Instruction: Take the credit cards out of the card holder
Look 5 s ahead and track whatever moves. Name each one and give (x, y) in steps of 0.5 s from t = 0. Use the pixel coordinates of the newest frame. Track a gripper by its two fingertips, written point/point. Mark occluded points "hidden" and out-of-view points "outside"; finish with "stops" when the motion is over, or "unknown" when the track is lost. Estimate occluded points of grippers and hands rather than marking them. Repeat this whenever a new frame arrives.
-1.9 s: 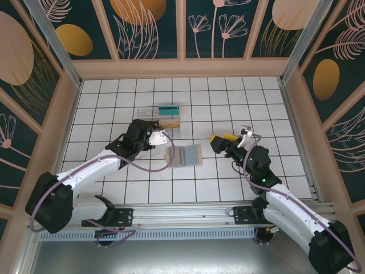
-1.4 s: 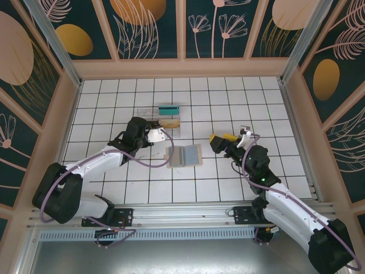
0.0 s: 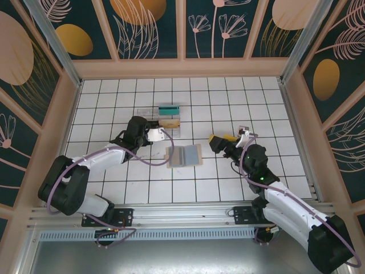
robot's left gripper: (149, 127)/(149, 128) (148, 126)/(149, 129) (147, 125)/(148, 129) (144, 125)/(146, 128) (143, 115)/(148, 121) (135, 111)/(150, 121) (138, 122)/(146, 131) (140, 122)/(145, 127) (142, 124)/(147, 130) (144, 126)/(147, 130) (144, 129)/(144, 129)

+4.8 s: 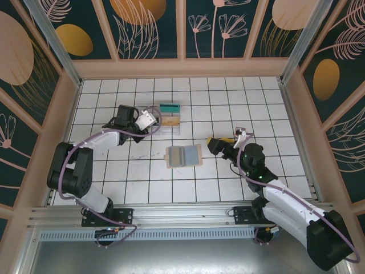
robot's left gripper: (145, 128)/(145, 129) (142, 128)/(142, 128) (141, 120)/(141, 121) (144, 123)/(144, 123) (146, 120)/(146, 120) (146, 121)/(146, 121) (145, 115)/(147, 122) (142, 100)/(150, 116) (121, 92)/(143, 96) (142, 134)/(152, 131) (161, 150)/(169, 148)
robot's right gripper: (209, 138)/(221, 139) (209, 138)/(221, 139) (208, 139)/(221, 140) (208, 139)/(220, 141) (208, 139)/(220, 141) (208, 140)/(220, 141) (208, 140)/(220, 141) (208, 139)/(220, 141) (207, 140)/(220, 141) (201, 147)/(209, 147) (199, 153)/(203, 153)

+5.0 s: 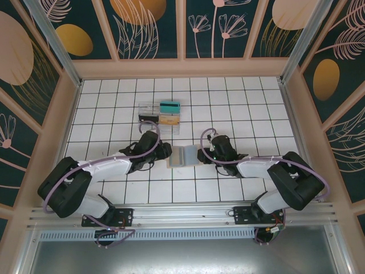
robot's left gripper: (161, 150)/(169, 148) (168, 154)/(175, 153) (170, 154)/(177, 153) (168, 155)/(176, 153) (171, 156)/(178, 155) (176, 156)/(185, 155) (181, 156)/(192, 155) (186, 153)/(193, 153) (167, 154)/(167, 154) (167, 158)/(167, 158) (168, 157)/(168, 157)
robot's right gripper: (199, 152)/(203, 152) (200, 155)/(202, 155) (200, 155)/(202, 155) (200, 154)/(201, 154) (200, 154)/(201, 154) (200, 154)/(201, 154) (200, 154)/(201, 154) (204, 148)/(207, 149) (188, 146)/(191, 146) (182, 155)/(184, 155) (182, 155)/(184, 156)

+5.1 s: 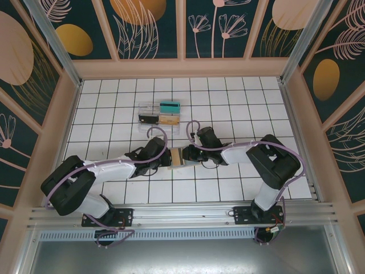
robot's right gripper: (182, 155)/(184, 155) (182, 155)/(184, 155) (183, 155)/(184, 155) (188, 154)/(188, 155) (187, 154)/(188, 155) (185, 155)/(187, 155) (185, 156)/(186, 156) (187, 155)/(187, 156) (190, 154)/(190, 154) (186, 155)/(188, 155) (185, 155)/(186, 155)

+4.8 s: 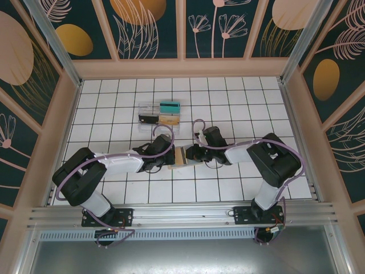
gold credit card with black stripe: (180, 156) (185, 155) (190, 152) (195, 147) (196, 138) (187, 125) (169, 113) (167, 119) stops
robot's left gripper: (172, 156)/(172, 156) (172, 156)/(172, 156) (172, 156)/(172, 156) (168, 153)/(173, 153) (170, 142)/(178, 140) (151, 136)/(168, 132) (131, 141)/(149, 137) (123, 142)/(141, 138) stops
robot's right gripper: (185, 155)/(186, 156) (190, 154)/(190, 154) (198, 153)/(198, 153) (202, 147)/(202, 147) (204, 138)/(204, 138) (191, 127)/(191, 127) (173, 110)/(173, 110) (171, 117)/(171, 117) (169, 117)/(169, 117) (170, 120)/(170, 120) (170, 122)/(171, 119)

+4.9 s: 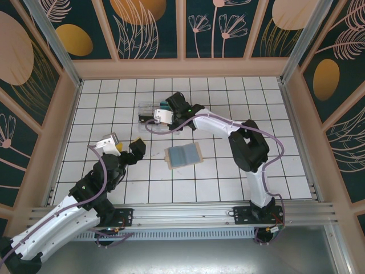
robot's left gripper: (122, 143)/(140, 139) (122, 143)/(140, 139) (129, 146)/(148, 143) (151, 152)/(163, 149) (162, 156)/(171, 153) (170, 158)/(177, 156) (171, 158)/(178, 156) (174, 157)/(181, 155) (174, 156)/(188, 152) (171, 154)/(187, 151) (165, 155)/(171, 154)
robot's right gripper: (170, 122)/(170, 120) (170, 122)/(171, 117) (177, 120)/(182, 115) (192, 146)/(198, 145) (196, 153)/(201, 152) (195, 155)/(200, 155) (194, 155)/(199, 155) (194, 154)/(198, 154) (193, 154)/(198, 154) (195, 151)/(201, 151) (188, 149)/(189, 149)

